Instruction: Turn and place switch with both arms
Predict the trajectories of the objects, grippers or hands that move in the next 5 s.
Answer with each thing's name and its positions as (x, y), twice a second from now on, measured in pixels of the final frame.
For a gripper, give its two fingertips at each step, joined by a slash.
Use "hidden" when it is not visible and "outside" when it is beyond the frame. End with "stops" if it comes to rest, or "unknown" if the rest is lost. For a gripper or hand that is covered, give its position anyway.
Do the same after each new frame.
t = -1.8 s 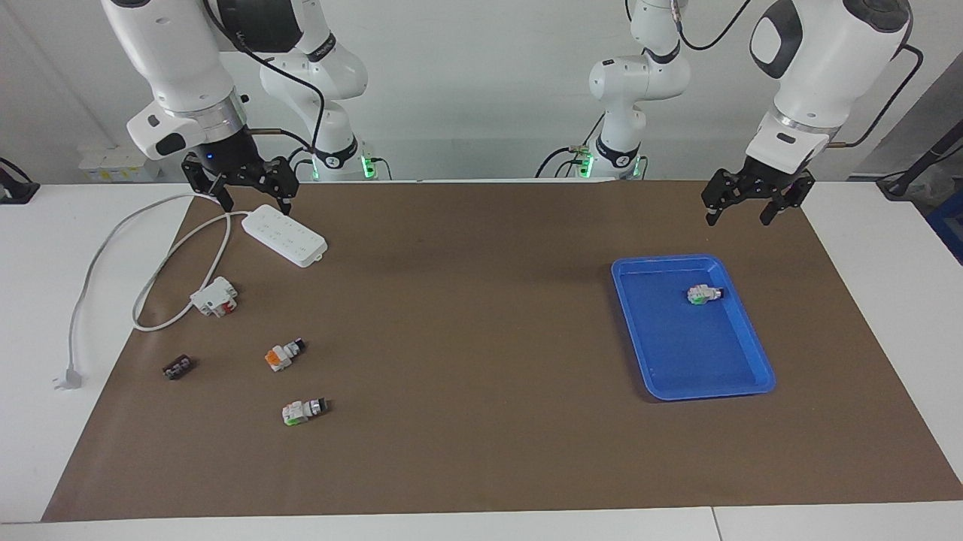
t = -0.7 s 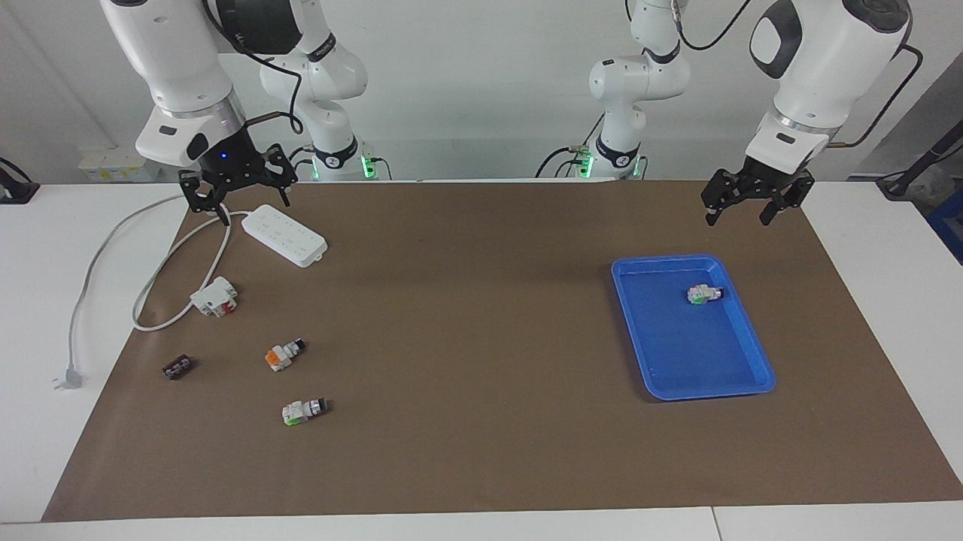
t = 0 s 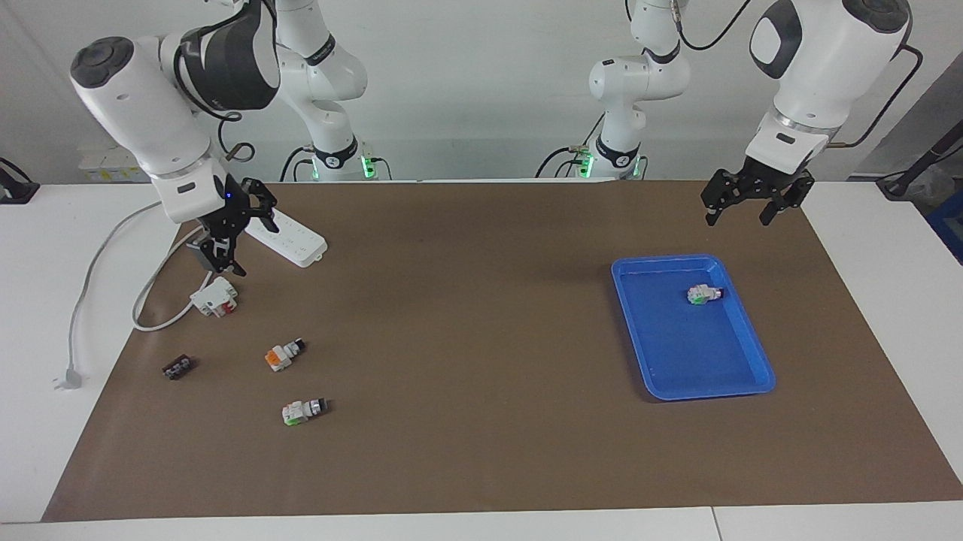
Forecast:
robot's right gripper: (243, 271)/(274, 232) (258, 307)/(271, 265) (257, 330)/(263, 288) (257, 344)/(260, 303) (271, 359)/(264, 324) (272, 368)/(257, 338) (271, 377)/(256, 347) (278, 379)/(263, 350) (281, 376)/(268, 348) (281, 369)/(275, 354) (282, 367)/(277, 352)

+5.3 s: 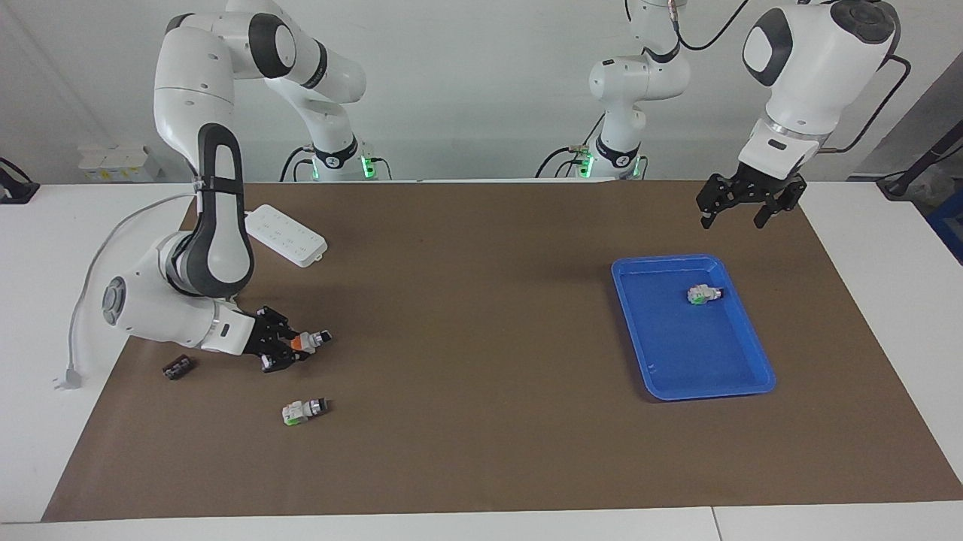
orange and white rotary switch: (310, 341) (353, 325) (418, 289) (465, 261) (503, 254) (530, 249) stops
robot's left gripper: (708, 224)/(758, 223) (681, 222)/(718, 224) (631, 217)/(658, 216) (575, 227)/(592, 221) (545, 235)/(551, 230) (543, 236)/(547, 232) (542, 241)/(546, 238) stops
robot's right gripper: (306, 357)/(302, 341) (359, 337)/(357, 320) (414, 306)/(412, 289) (475, 274)/(473, 257) (530, 266)/(530, 249) (528, 265)/(529, 248) stops

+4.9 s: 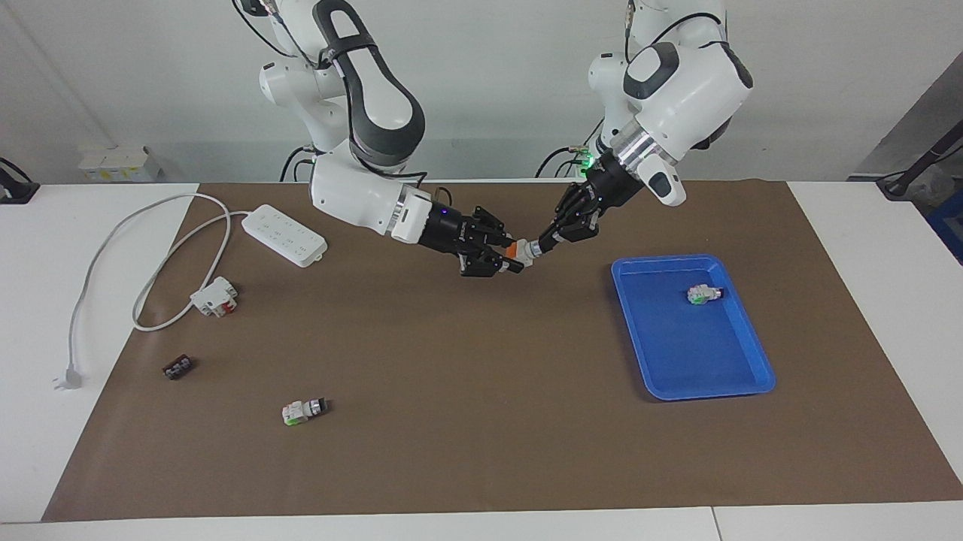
orange and white rotary switch: (525, 251) (527, 251) (530, 251) (531, 252) (559, 277) (573, 285) (618, 286) (654, 279) (670, 279) (660, 287) (654, 287)
robot's left gripper: (545, 246)/(545, 243) (549, 249)/(547, 245) (551, 250)/(548, 246) (552, 250)/(549, 246) (576, 263)/(572, 259) (592, 273)/(589, 269) (631, 278)/(630, 275) (666, 271)/(668, 268) (685, 268)/(688, 266) (683, 262)/(706, 257) (688, 232)/(731, 225)
robot's right gripper: (522, 268)/(523, 251) (523, 268)/(524, 251) (524, 268)/(525, 251) (525, 268)/(526, 251) (519, 272)/(521, 245) (504, 274)/(508, 237) (446, 273)/(451, 237) (388, 280)/(406, 242) (329, 289)/(367, 255) (299, 286)/(353, 265) (252, 280)/(309, 271)

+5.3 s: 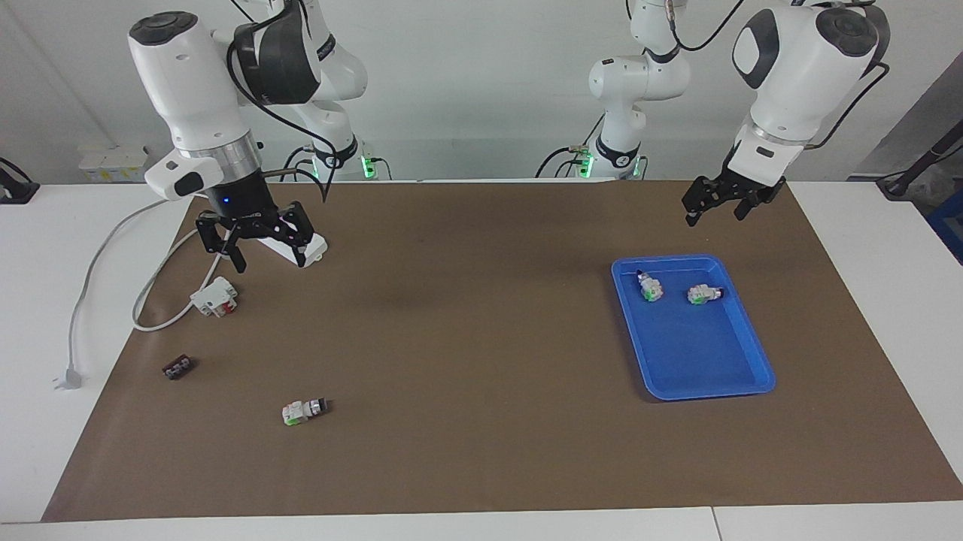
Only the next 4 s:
robot's right gripper: (241, 261)/(296, 259) (244, 228)/(297, 231) (242, 219)/(295, 223) stops

